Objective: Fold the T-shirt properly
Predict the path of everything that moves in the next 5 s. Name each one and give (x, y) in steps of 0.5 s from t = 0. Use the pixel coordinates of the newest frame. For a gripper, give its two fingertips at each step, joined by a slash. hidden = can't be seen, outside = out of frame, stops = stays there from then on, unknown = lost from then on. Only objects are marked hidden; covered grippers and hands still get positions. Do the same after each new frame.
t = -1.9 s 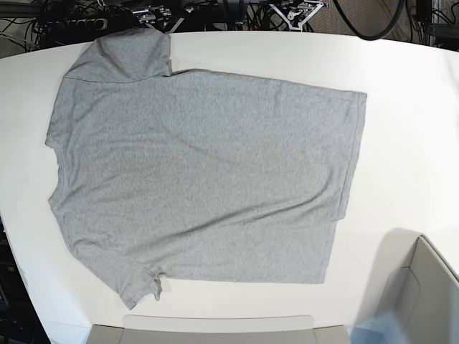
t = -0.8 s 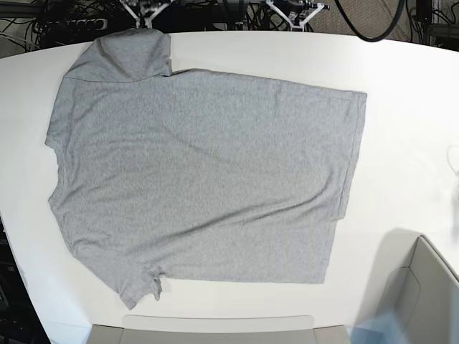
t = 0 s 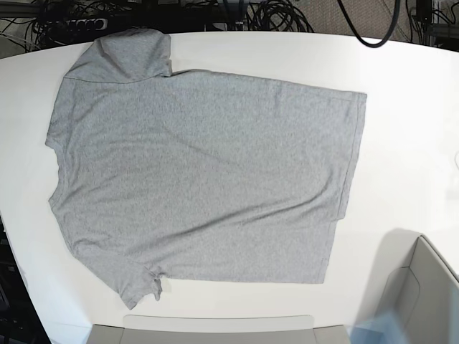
robot's left gripper: outside outside (311, 0)/(306, 0) (310, 2)/(306, 1) (310, 1)/(306, 1) (310, 6)/(306, 5) (323, 31)/(315, 31) (357, 75)/(346, 78) (376, 91)/(367, 94) (356, 94)/(346, 95) (348, 98)/(347, 98)
robot's right gripper: outside outside (115, 5)/(101, 3) (117, 33)/(103, 31) (94, 46)/(81, 42) (93, 55)/(81, 51) (107, 59)/(94, 55) (106, 58)/(94, 54) (104, 58)/(92, 55) (104, 58)/(92, 55) (100, 55)/(100, 55)

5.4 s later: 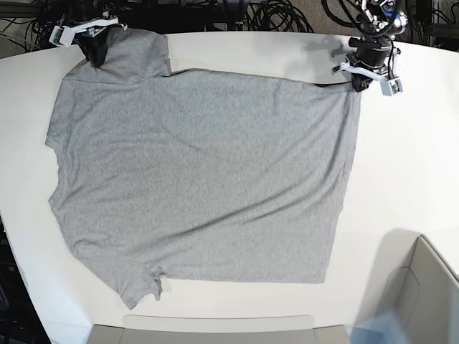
grey T-shirt: (196, 170) (200, 172) (200, 184) (200, 195) (199, 200) (197, 205) (196, 209) stops
robot's left gripper: (352, 87)/(351, 87) (367, 95)/(366, 95) (378, 108)/(377, 108) (373, 137)/(372, 137) (363, 160)/(363, 160) (355, 183)/(354, 184) (351, 196)/(350, 196) (346, 195)/(341, 197) (360, 194)/(349, 198) (357, 167)/(346, 170) (367, 156)/(355, 160)
robot's right gripper: (94, 67)/(93, 67) (93, 82)/(92, 82) (79, 112)/(79, 112) (81, 147)/(80, 147) (84, 161)/(83, 161) (78, 176)/(77, 176) (80, 190)/(79, 190) (93, 201)/(88, 201) (66, 198)/(46, 198) (65, 142)/(48, 140) (76, 147)/(59, 145)

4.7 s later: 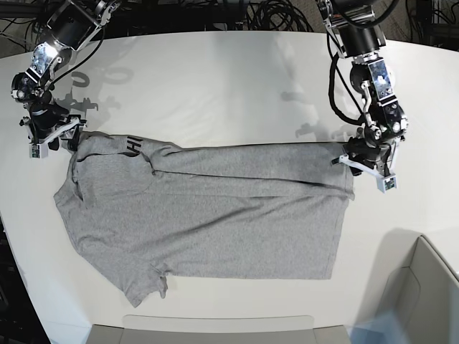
grey T-shirt: (198, 210) (198, 210) (198, 210) (198, 210) (198, 210) (204, 204) (225, 180) (232, 162) stops
robot's left gripper: (357, 166)/(345, 169) (366, 156)/(354, 159) (359, 156)/(347, 157) (355, 161)/(343, 160) (340, 157)/(333, 157) (345, 130)/(344, 130) (373, 96)/(371, 96) (389, 75)/(387, 75) (392, 78)/(384, 77) (396, 86)/(387, 84) (407, 109)/(394, 107)
robot's right gripper: (76, 147)/(59, 145) (76, 146)/(59, 145) (76, 146)/(59, 145) (76, 146)/(59, 145) (77, 146)/(67, 146) (66, 139)/(64, 139) (72, 120)/(70, 121) (67, 108)/(64, 108) (68, 107)/(65, 107) (68, 108)/(65, 108) (72, 112)/(56, 111)

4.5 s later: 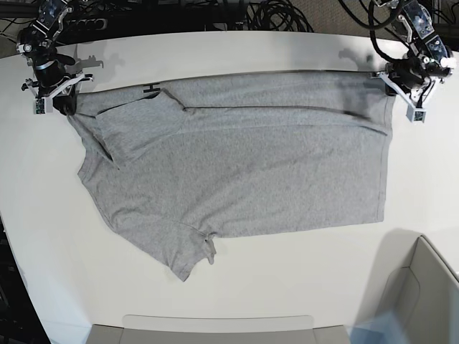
robot's left gripper: (396, 86)/(387, 84) (407, 109)/(394, 107) (422, 116)/(412, 116) (424, 119)/(413, 118) (425, 125)/(415, 124) (427, 127)/(416, 126) (426, 127)/(415, 126) (426, 127)/(415, 126) (427, 129)/(416, 128) (429, 141)/(418, 141) (420, 151)/(409, 150)
robot's right gripper: (68, 108)/(65, 108) (72, 112)/(56, 111) (50, 125)/(34, 123) (50, 126)/(33, 124) (49, 128)/(33, 126) (48, 132)/(32, 129) (43, 139)/(27, 136) (40, 142)/(24, 139) (40, 142)/(23, 139) (24, 154)/(7, 149) (21, 158)/(5, 154)

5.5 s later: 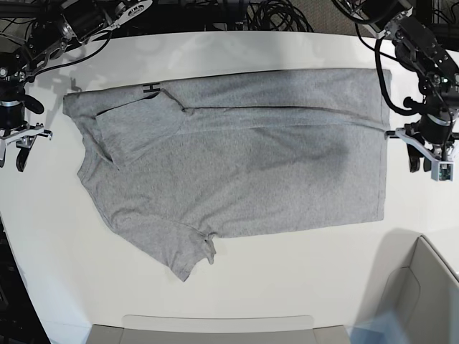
robot's left gripper: (419, 162)/(407, 160) (402, 172)/(391, 169) (389, 172)/(378, 169) (389, 172)/(378, 169) (389, 172)/(378, 169) (389, 171)/(378, 168) (390, 171)/(378, 168) (390, 170)/(378, 167) (389, 170)/(378, 167) (389, 170)/(378, 167) (385, 169)/(374, 166)
robot's right gripper: (19, 166)/(2, 161) (29, 186)/(11, 182) (57, 196)/(39, 195) (74, 200)/(57, 199) (88, 209)/(71, 211) (120, 212)/(103, 215) (126, 191)/(111, 193) (128, 175)/(112, 177) (121, 175)/(105, 178) (145, 197)/(129, 202) (147, 204)/(130, 210)

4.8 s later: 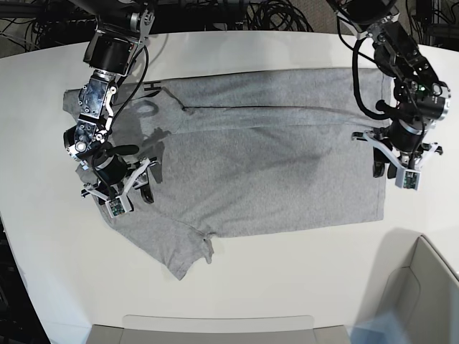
grey T-shirt: (230, 160) (230, 160) (232, 151) (234, 143) (234, 139) stops
robot's left gripper: (385, 168)/(374, 166) (383, 168)/(371, 165) (382, 168)/(371, 165) (382, 170)/(371, 167) (382, 170)/(370, 167) (382, 170)/(371, 167) (382, 170)/(371, 167) (382, 183)/(368, 181) (373, 214)/(362, 211) (366, 225)/(355, 227) (363, 210)/(350, 211)
robot's right gripper: (146, 201)/(129, 207) (140, 196)/(124, 200) (108, 183)/(93, 184) (110, 129)/(93, 137) (107, 211)/(91, 216) (117, 208)/(102, 209) (125, 211)/(110, 211) (150, 203)/(137, 206) (148, 202)/(135, 204) stops

